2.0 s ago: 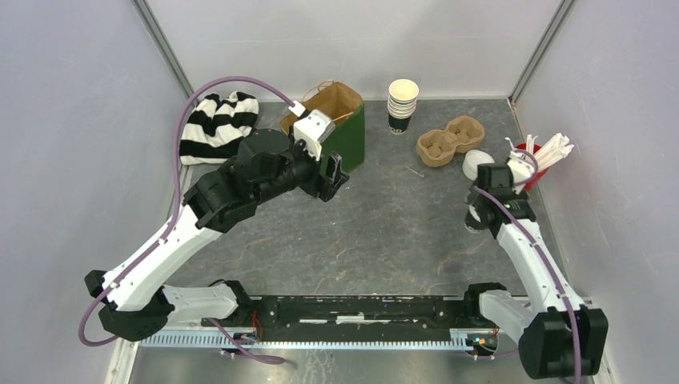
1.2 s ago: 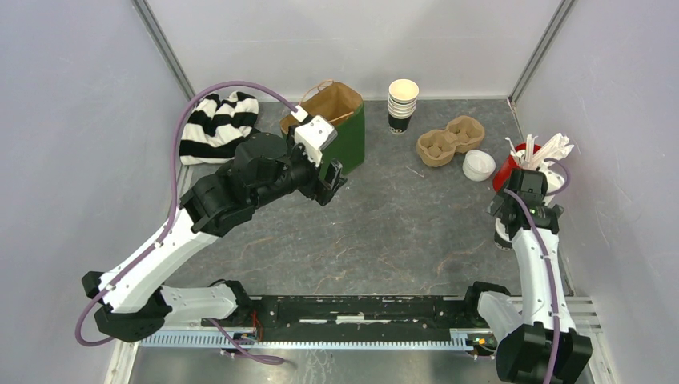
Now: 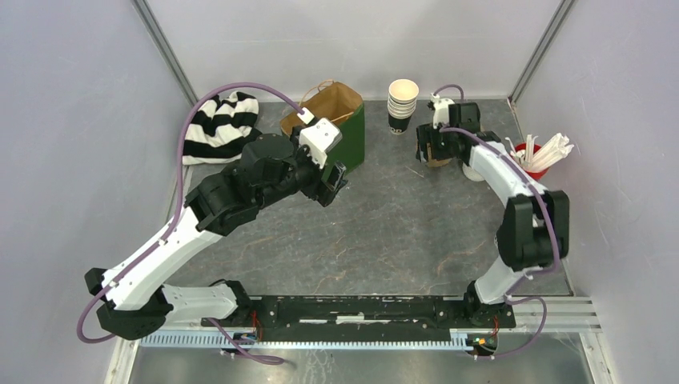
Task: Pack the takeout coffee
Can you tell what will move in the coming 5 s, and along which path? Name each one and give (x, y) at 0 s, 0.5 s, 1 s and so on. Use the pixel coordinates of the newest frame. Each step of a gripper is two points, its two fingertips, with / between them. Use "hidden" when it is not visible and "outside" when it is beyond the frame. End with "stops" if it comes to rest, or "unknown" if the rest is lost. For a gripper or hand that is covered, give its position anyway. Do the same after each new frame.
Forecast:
black paper cup: (402, 99) (402, 99) (402, 99) (402, 99) (401, 98) (400, 97) (402, 96) (403, 87) (426, 94) (430, 125) (427, 141)
robot's right gripper: (418, 156)/(439, 151) (436, 143)/(452, 140) (455, 153)/(473, 150) (422, 97)/(443, 100) (410, 90)/(418, 93) (416, 90)/(417, 90) (419, 89)/(419, 89) (423, 78)/(423, 78) (437, 58)/(437, 58) (404, 150)/(404, 150) (429, 105)/(457, 107)

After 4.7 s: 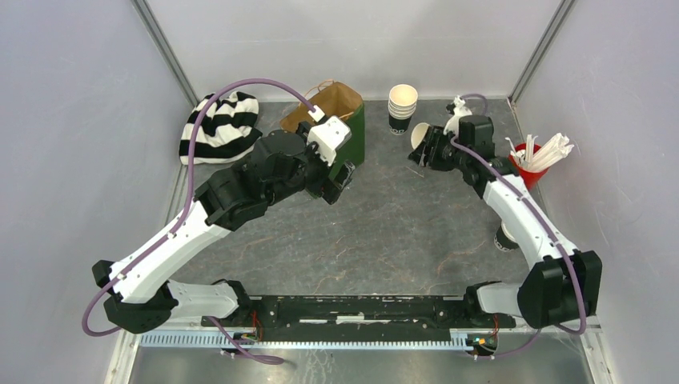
black paper cup: (426, 141) (428, 141) (427, 143) (409, 164) (389, 187) (368, 242) stops
robot's right gripper: (411, 155)/(424, 157) (421, 112)/(449, 108) (423, 130)/(435, 123) (438, 130)/(438, 130) (402, 167)/(402, 167) (378, 233)/(378, 233) (397, 195)/(410, 189) (453, 159)/(470, 151) (463, 164)/(474, 159) stops

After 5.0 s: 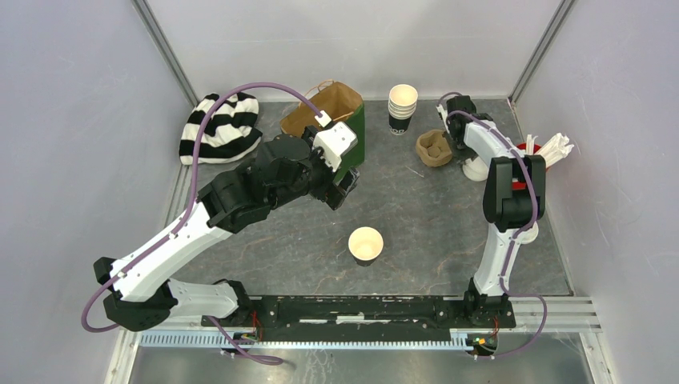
robot's right gripper: (466, 162)/(472, 159) (468, 162)/(470, 161) (462, 161)/(465, 160) (461, 163)/(466, 162) (459, 165)/(465, 165) (455, 163)/(459, 163) (456, 163)/(457, 163) (458, 162)/(458, 162) (462, 158)/(462, 158) (461, 157)/(461, 157) (456, 160)/(456, 160)

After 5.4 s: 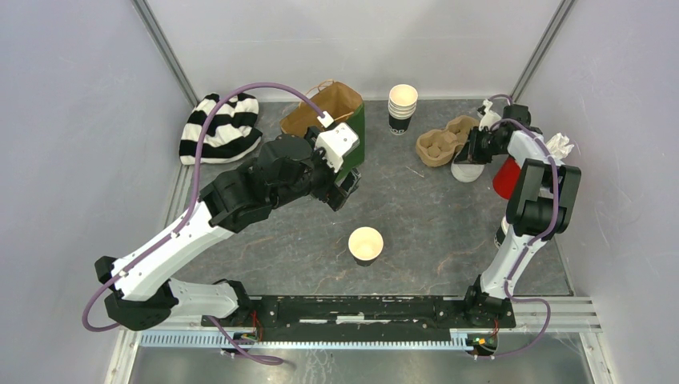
robot's right gripper: (456, 161)/(457, 161) (456, 161)/(456, 161) (461, 158)/(461, 158) (466, 151)/(466, 151) (468, 144)/(470, 144) (454, 160)/(461, 162) (454, 160)/(460, 162) (453, 158)/(455, 158) stops

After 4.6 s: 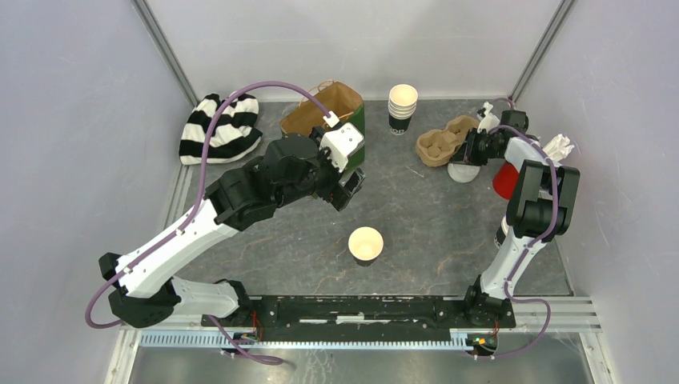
white plastic lid: (464, 165) (461, 166) (460, 167) (459, 166) (459, 164) (460, 160) (441, 142) (405, 119) (400, 117) (396, 117) (392, 118)
robot's left gripper: (336, 159)/(360, 185) (336, 159)/(360, 185) (336, 159)/(360, 185) (336, 159)/(360, 185) (336, 159)/(361, 185) (337, 159)/(361, 185) (354, 148)/(379, 169) (339, 120)/(354, 108) (375, 121)/(380, 101) (383, 123)/(385, 104) (386, 125)/(388, 106)
robot's right gripper: (451, 160)/(453, 160) (450, 159)/(451, 159) (448, 159)/(449, 159) (449, 158)/(449, 158) (450, 159)/(450, 159) (455, 151)/(455, 151) (436, 146)/(436, 146) (414, 119)/(414, 119) (411, 113)/(411, 113) (408, 115)/(408, 115) (401, 121)/(401, 121)

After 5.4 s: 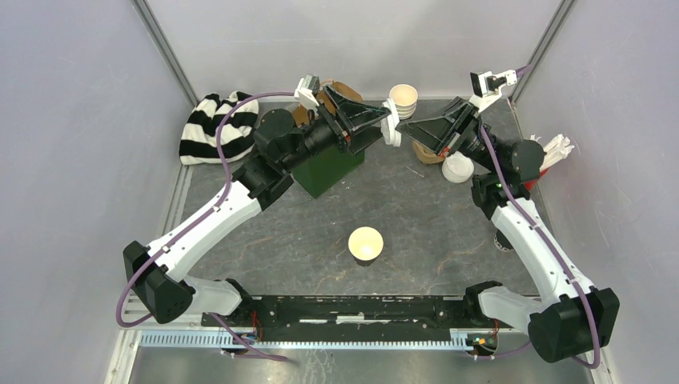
white plastic lid: (390, 123) (385, 131) (370, 194) (364, 242) stops
robot's left gripper: (386, 130)/(390, 112) (378, 137)/(385, 120) (357, 199)/(381, 201) (357, 225)/(381, 241) (358, 225)/(380, 241) (356, 228)/(379, 244) stops
robot's right gripper: (398, 124)/(398, 124) (395, 127)/(397, 122) (426, 132)/(447, 124) (431, 153)/(456, 146) (432, 153)/(457, 146) (429, 158)/(454, 150) stops

